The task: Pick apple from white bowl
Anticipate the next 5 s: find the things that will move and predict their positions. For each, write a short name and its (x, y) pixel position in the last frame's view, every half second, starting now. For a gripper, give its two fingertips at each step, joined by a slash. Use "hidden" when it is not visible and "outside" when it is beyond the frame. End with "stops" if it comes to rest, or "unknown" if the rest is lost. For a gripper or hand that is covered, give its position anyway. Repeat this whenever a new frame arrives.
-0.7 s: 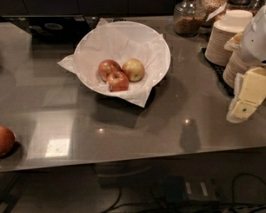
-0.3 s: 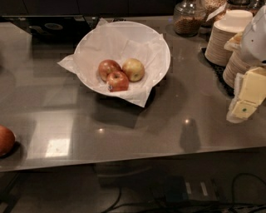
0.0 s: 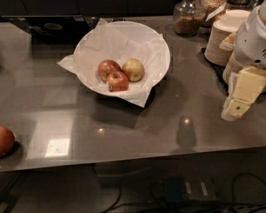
robot gripper: (227, 117)/(222, 46) (197, 108)/(188, 46) (182, 101)/(174, 43) (176, 96)/(170, 38) (170, 91)/(165, 34) (166, 83)/(160, 26) (160, 80)/(153, 26) (153, 80)/(146, 32) (149, 78)/(142, 39) (146, 75)/(140, 45) (142, 76)/(138, 49)

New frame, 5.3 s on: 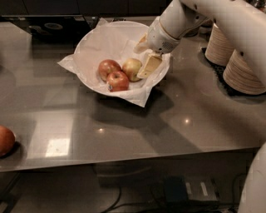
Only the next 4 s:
yellow-red apple: (133, 69) (133, 69) (133, 69) (133, 69) (133, 69) (134, 69) (135, 69) (137, 64) (138, 58)
robot gripper: (140, 77)/(136, 50) (135, 78)/(131, 52) (133, 79)/(129, 54) (133, 80)/(129, 57) (133, 82)/(128, 59) (133, 82)/(129, 60) (134, 82)/(130, 61) (136, 77)/(132, 55) (137, 72)/(133, 49)

